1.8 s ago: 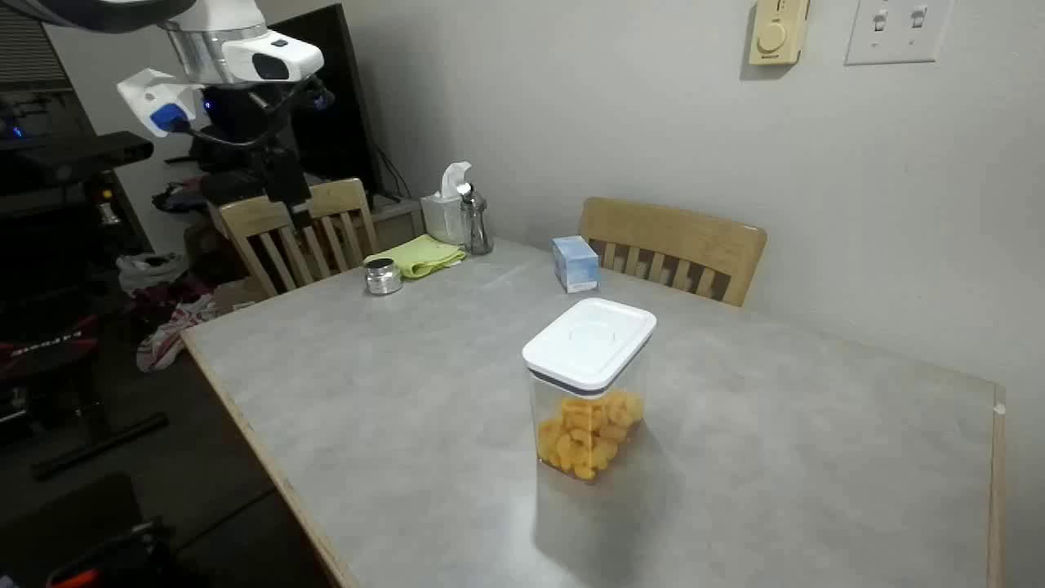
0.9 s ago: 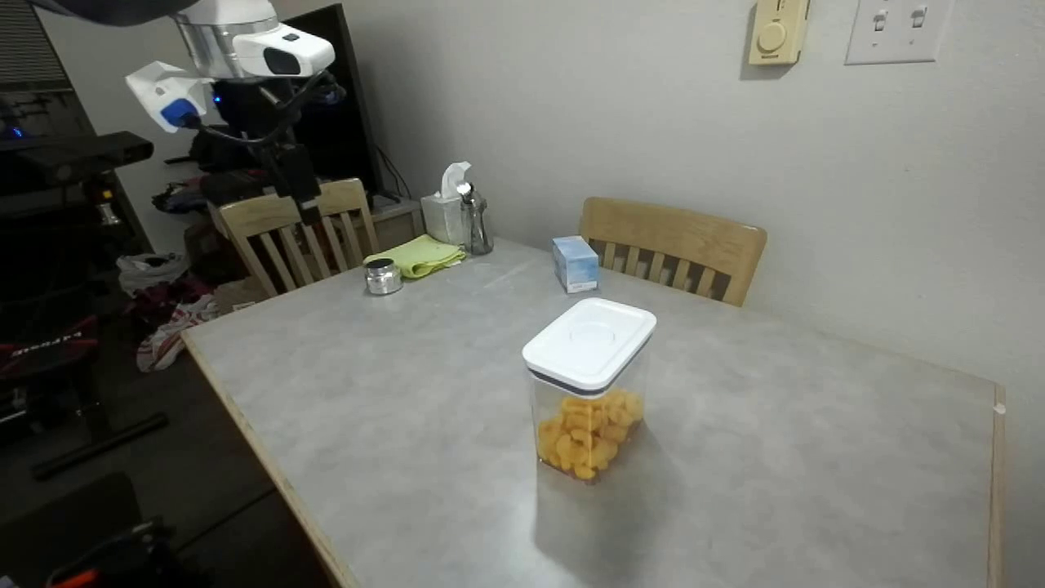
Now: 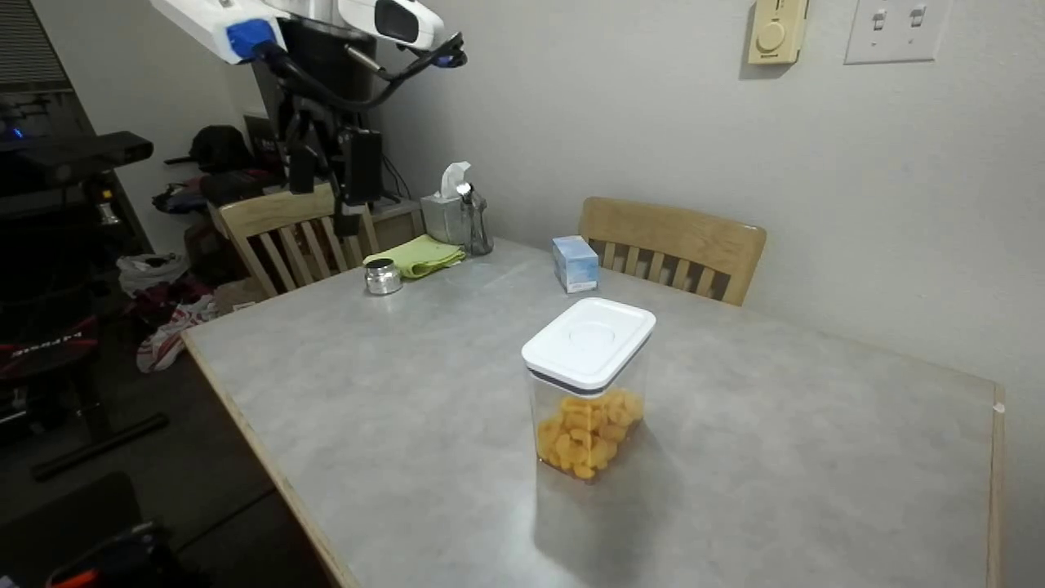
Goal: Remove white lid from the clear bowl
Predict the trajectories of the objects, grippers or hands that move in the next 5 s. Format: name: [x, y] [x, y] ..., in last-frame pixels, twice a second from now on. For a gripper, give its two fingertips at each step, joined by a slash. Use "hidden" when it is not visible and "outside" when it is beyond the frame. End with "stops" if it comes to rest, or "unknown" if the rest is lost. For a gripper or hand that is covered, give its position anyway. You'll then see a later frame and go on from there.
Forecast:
gripper: [348, 233]/[305, 194] [356, 234]/[309, 198] [494, 268]/[422, 255] [547, 276]/[476, 263] [565, 283]/[491, 280] [607, 289]/[554, 288] [601, 325]/[589, 322] [593, 341]/[593, 341] [592, 330]/[591, 330] [600, 340]/[600, 340] [587, 347]/[586, 346]

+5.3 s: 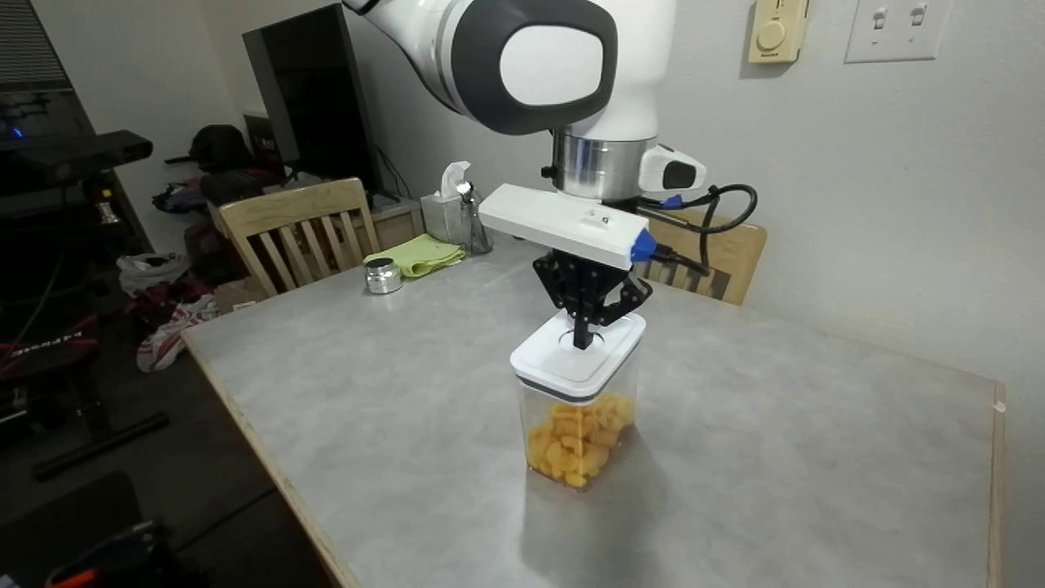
white lid: [578, 351] [581, 355] [584, 359] [586, 357] [588, 354] [589, 353] [589, 353] [593, 353] [588, 322] [578, 277] [535, 275]
gripper: [584, 348]/[584, 348] [588, 353]/[587, 352] [591, 355]/[590, 355] [595, 325]/[595, 325] [598, 319]/[588, 318] [618, 330]/[567, 324] [632, 345]/[559, 331] [623, 346]/[576, 336] [620, 343]/[579, 334] [609, 272]/[569, 268] [557, 253]/[523, 249]

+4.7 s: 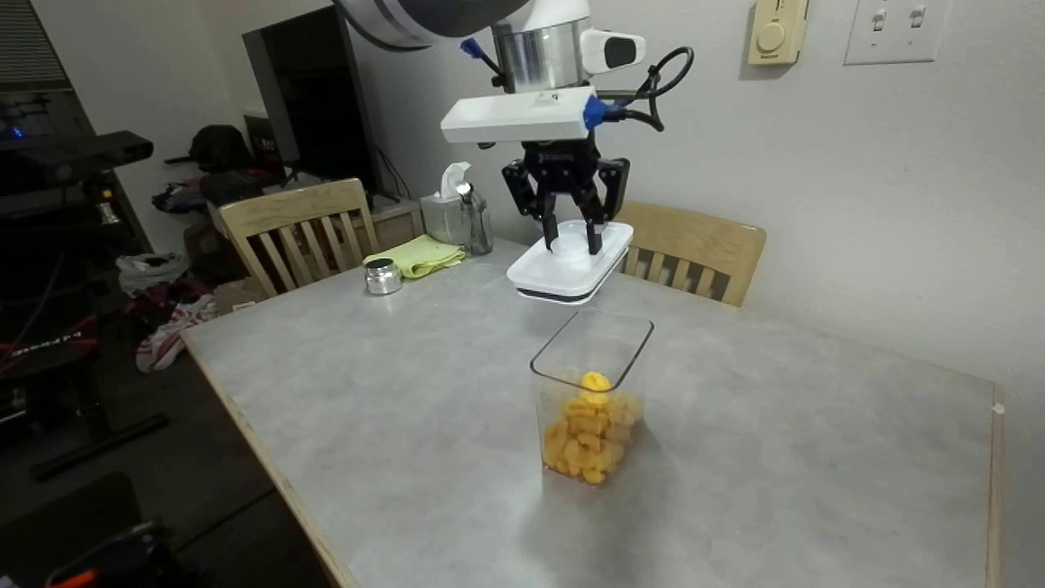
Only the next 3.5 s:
white lid: [570, 261] [518, 281] [512, 346] [514, 387] stops
gripper: [596, 250]/[558, 247] [540, 267]/[508, 262] [529, 358]/[498, 352] [532, 378]/[503, 371] [547, 368]/[505, 360] [576, 316]/[521, 311] [587, 266]/[529, 266] [585, 256]/[525, 255]

